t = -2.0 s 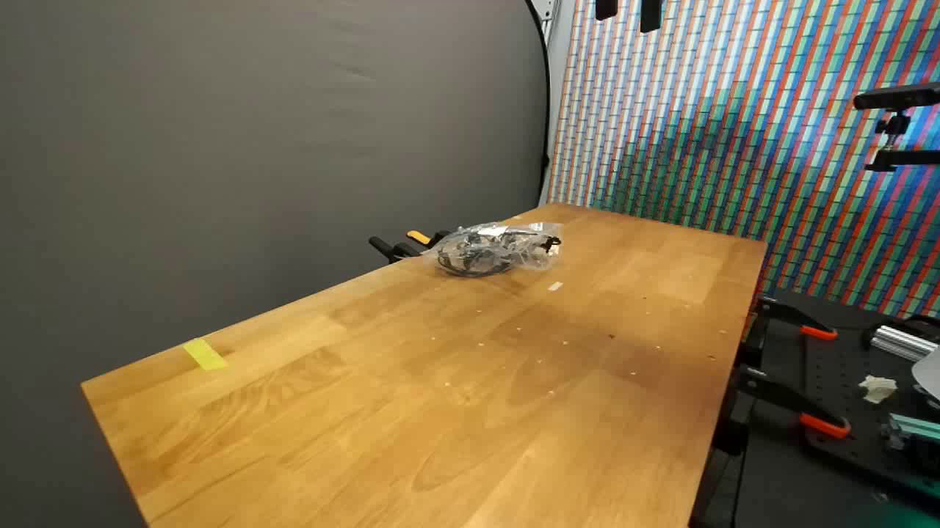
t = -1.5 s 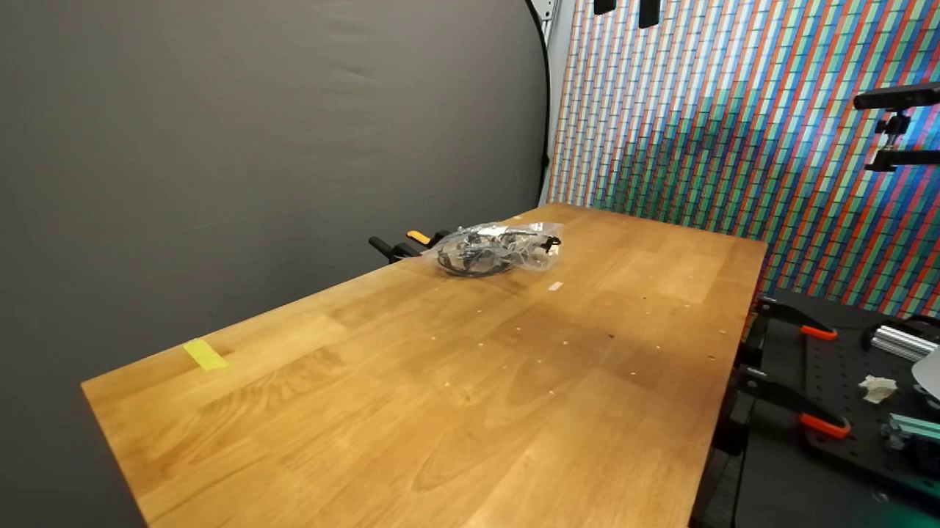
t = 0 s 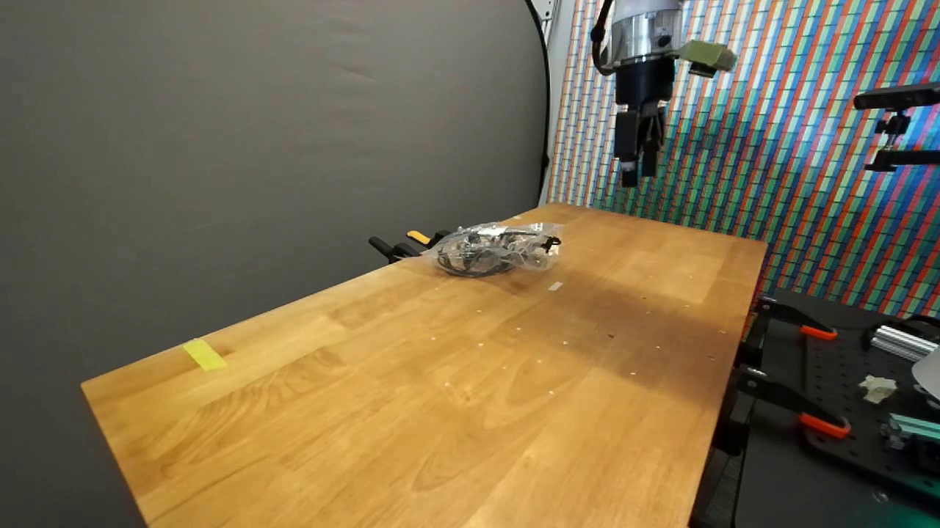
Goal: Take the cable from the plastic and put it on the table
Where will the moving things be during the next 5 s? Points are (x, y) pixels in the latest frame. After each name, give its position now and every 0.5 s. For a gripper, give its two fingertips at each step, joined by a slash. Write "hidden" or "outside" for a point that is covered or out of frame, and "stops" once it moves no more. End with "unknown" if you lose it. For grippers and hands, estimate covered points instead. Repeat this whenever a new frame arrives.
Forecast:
gripper: (648, 176)/(631, 187) (634, 218)/(628, 235) (616, 240)/(613, 257) (589, 243)/(586, 257) (567, 245)/(565, 257) (550, 243)/(548, 254) (541, 234)/(540, 245) (546, 234)/(546, 246) (552, 234)/(553, 248) (547, 226)/(549, 240) (544, 229)/(546, 243)

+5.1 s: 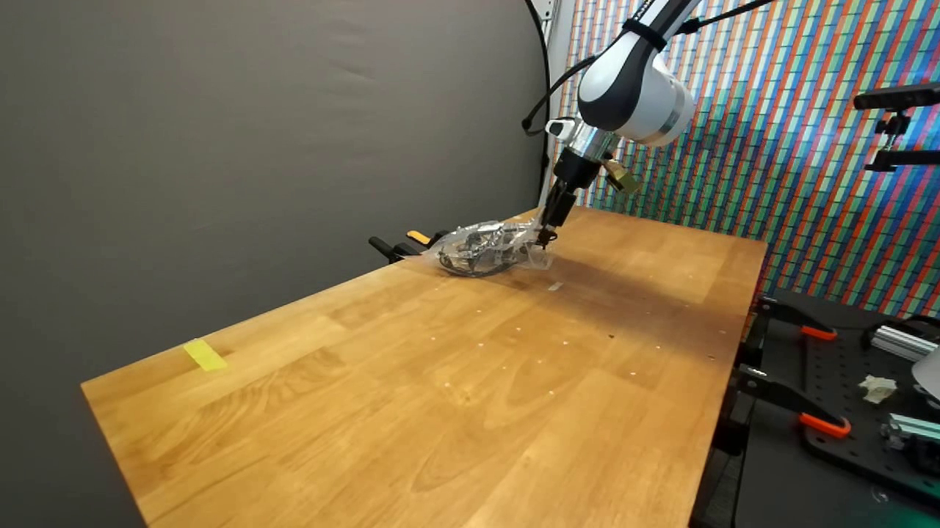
black cable harness: (489, 249) (489, 249) (489, 249) (489, 249) (492, 249) (510, 248) (552, 250) (598, 244) (644, 231) (689, 219) (649, 227)
gripper: (541, 226)/(542, 240) (538, 221)/(540, 237) (542, 225)/(544, 240) (540, 233)/(541, 245) (536, 240)/(536, 243) (551, 242)/(551, 244) (605, 226)/(605, 228) (667, 193)/(667, 194) (713, 150)/(711, 151) (710, 128)/(708, 129) (651, 136)/(649, 134)

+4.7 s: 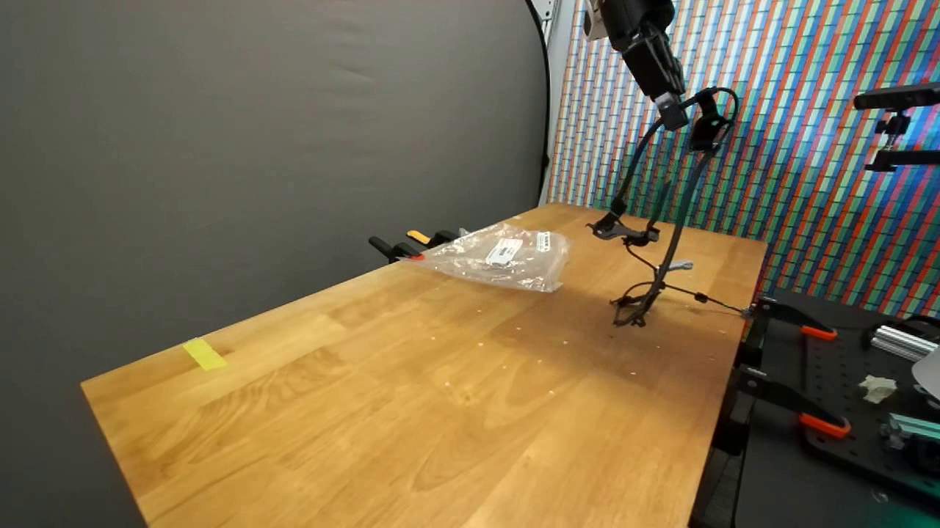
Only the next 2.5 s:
black cable harness: (668, 219) (632, 234) (598, 251) (503, 243) (510, 243) (537, 258)
gripper: (679, 129)/(677, 128) (617, 146)/(616, 144) (542, 168)/(541, 167) (478, 154)/(476, 154) (496, 173)/(493, 172) (541, 167)/(531, 162)

